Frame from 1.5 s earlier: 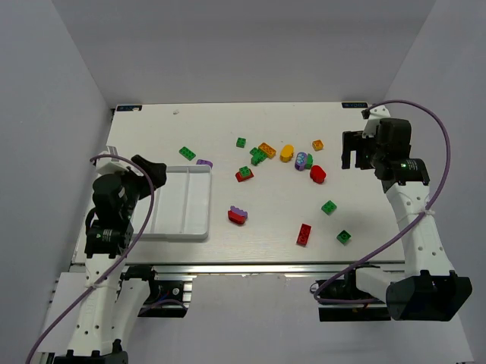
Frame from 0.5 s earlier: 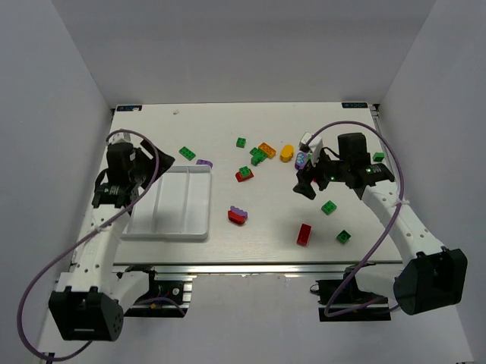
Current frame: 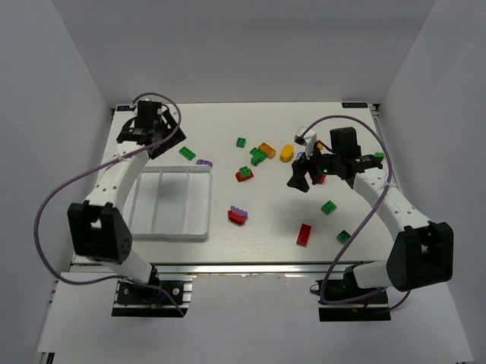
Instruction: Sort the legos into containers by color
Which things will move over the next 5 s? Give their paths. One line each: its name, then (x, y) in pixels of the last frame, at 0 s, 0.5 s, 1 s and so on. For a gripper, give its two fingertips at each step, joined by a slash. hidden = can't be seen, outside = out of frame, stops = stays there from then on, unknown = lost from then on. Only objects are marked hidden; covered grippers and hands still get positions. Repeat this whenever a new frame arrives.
long green brick: (187, 153) (187, 153) (187, 153) (186, 153) (183, 152) (172, 145) (134, 172) (125, 181) (127, 183) stops
robot's left gripper: (163, 150)/(181, 139) (178, 143)/(193, 134) (180, 154)/(193, 147) (180, 159)/(192, 153) (181, 154)/(187, 151) (166, 140)/(173, 136) (123, 178)/(131, 174) (122, 187)/(130, 185) (118, 181)/(132, 178) (116, 166)/(137, 155) (157, 163)/(160, 160)
robot's right gripper: (287, 183)/(298, 169) (285, 186)/(296, 172) (285, 184)/(296, 170) (287, 185)/(298, 171) (289, 186)/(300, 173) (292, 183)/(297, 176) (290, 183)/(292, 180) (289, 184)/(292, 180) (288, 187)/(294, 177) (289, 187)/(294, 177) (290, 193)/(294, 176)

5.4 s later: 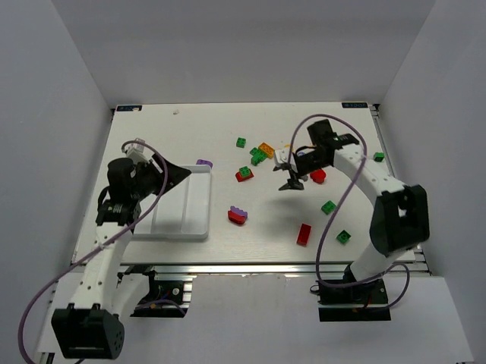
red curved brick: (245, 175) (245, 175) (245, 175) (245, 175) (242, 173) (237, 178) (225, 177) (213, 182) (204, 190) (202, 190) (198, 191)
square green brick: (245, 171) (245, 171) (245, 171) (245, 171) (243, 168) (242, 171) (230, 171) (218, 175) (209, 183) (210, 180) (228, 161)
robot's left gripper: (180, 177)/(189, 171) (177, 187)/(187, 180) (176, 189)/(187, 181) (176, 192)/(187, 184) (179, 190)/(190, 183) (184, 179)/(194, 178) (189, 184)/(196, 181) (194, 184)/(200, 182) (199, 185)/(203, 183) (201, 184)/(202, 184) (197, 190)/(201, 188)
robot's right gripper: (277, 190)/(273, 172) (246, 182)/(241, 165) (244, 175)/(239, 161) (245, 177)/(242, 167) (243, 175)/(242, 167) (240, 175)/(242, 169) (228, 172)/(230, 171) (215, 177)/(217, 177) (206, 183)/(208, 184) (205, 183)/(207, 184) (225, 158)/(227, 158)

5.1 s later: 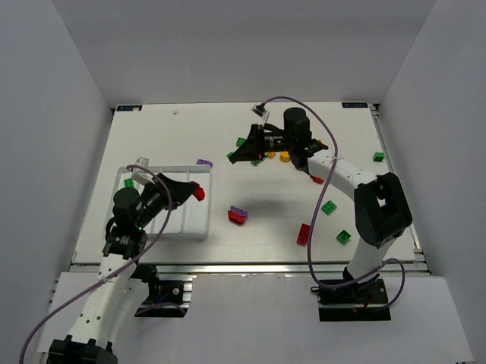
red curved brick: (197, 192) (144, 180) (143, 183) (147, 182) (147, 182) (147, 182) (147, 182) hidden hidden hidden (147, 182)
square green brick: (232, 157) (241, 163) (244, 167) (243, 171) (232, 183) (217, 195) (212, 192) (209, 193) (207, 194) (189, 189) (131, 182)
robot's left gripper: (192, 186)/(196, 183) (133, 175)/(141, 170) (136, 180)/(144, 176) (138, 181)/(150, 176) (146, 172)/(161, 164) (188, 184)/(196, 177) (203, 189)/(209, 184) (207, 191)/(212, 186) (209, 190)/(211, 187) (194, 185)/(199, 182) (126, 184)/(132, 179)
robot's right gripper: (229, 158)/(231, 158) (240, 166)/(242, 161) (243, 171)/(246, 166) (243, 174)/(245, 169) (233, 189)/(232, 181) (215, 203)/(214, 194) (210, 196)/(210, 187) (206, 198)/(206, 189) (206, 197)/(207, 188) (210, 202)/(212, 178) (237, 184)/(237, 184)

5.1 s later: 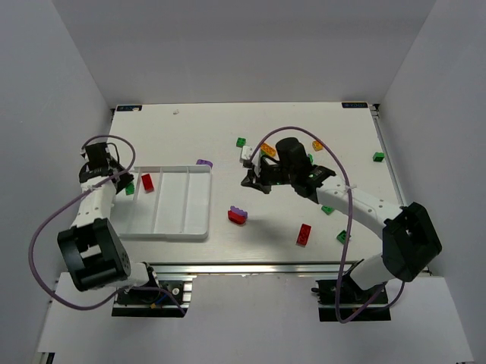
square green brick: (329, 207) (329, 207) (329, 207) (329, 207) (329, 207) (329, 207) (329, 207) (319, 201) (288, 190) (260, 194) (255, 195)
robot's left gripper: (124, 185)/(129, 180) (119, 185)/(124, 181) (112, 181)/(129, 168) (145, 199)/(157, 188) (152, 198)/(162, 186) (152, 197)/(163, 185) (156, 194)/(165, 183) (181, 192)/(186, 182) (228, 192)/(236, 185) (243, 191)/(252, 185) (251, 193)/(258, 188)
robot's right gripper: (241, 183)/(241, 183) (260, 182)/(266, 167) (284, 179)/(296, 166) (311, 197)/(324, 189) (332, 209)/(332, 188) (330, 214)/(322, 195) (331, 214)/(323, 199) (327, 210)/(324, 202) (282, 196)/(281, 187) (260, 199)/(259, 191) (255, 200)/(255, 191)

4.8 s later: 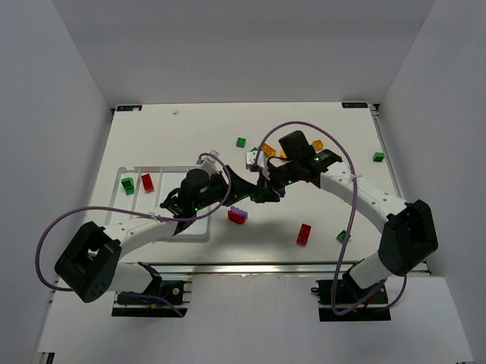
square green brick: (255, 196) (255, 194) (254, 193) (189, 186) (134, 200) (126, 197) (124, 198) hidden hidden hidden hidden
robot's left gripper: (250, 193)/(258, 187) (253, 195)/(259, 191) (256, 194)/(259, 192) (197, 185)/(201, 181) (129, 197)/(135, 192) (121, 193)/(127, 190) (117, 190)/(132, 181) (142, 184)/(156, 167) (154, 183)/(168, 166) (159, 186)/(174, 169) (160, 186)/(174, 169)
robot's right gripper: (255, 200)/(255, 192) (255, 199)/(255, 191) (255, 201)/(256, 184) (262, 203)/(265, 181) (268, 190)/(268, 190) (272, 189)/(273, 184) (294, 167)/(308, 154) (347, 155)/(367, 155) (364, 156)/(384, 158) (367, 152)/(388, 153) (368, 154)/(387, 155)

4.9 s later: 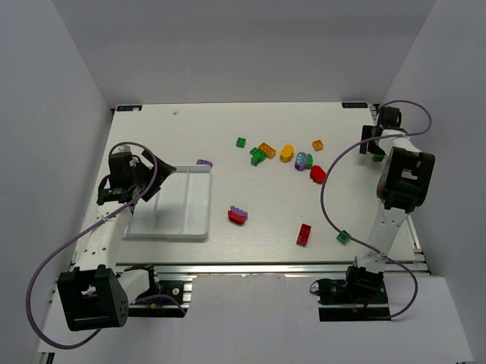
square green brick: (378, 157) (375, 157) (372, 156) hidden (271, 173) (260, 173) (257, 171) (257, 173) (211, 184) (152, 198) (122, 208)
robot's left gripper: (160, 186)/(174, 169) (162, 184)/(175, 168) (171, 183)/(183, 170) (203, 187)/(212, 176) (236, 178)/(240, 170) (254, 177)/(254, 172) (256, 174)/(254, 171) (256, 173)/(255, 171) (226, 165)/(227, 162) (146, 201)/(151, 196) (116, 211)/(121, 206)
robot's right gripper: (368, 153)/(388, 155) (370, 155)/(382, 157) (367, 156)/(375, 157) (322, 146)/(326, 140) (268, 180)/(266, 170) (255, 180)/(253, 168) (253, 177)/(252, 166) (251, 179)/(250, 161) (257, 180)/(260, 153) (270, 173)/(270, 173) (276, 173)/(276, 173)

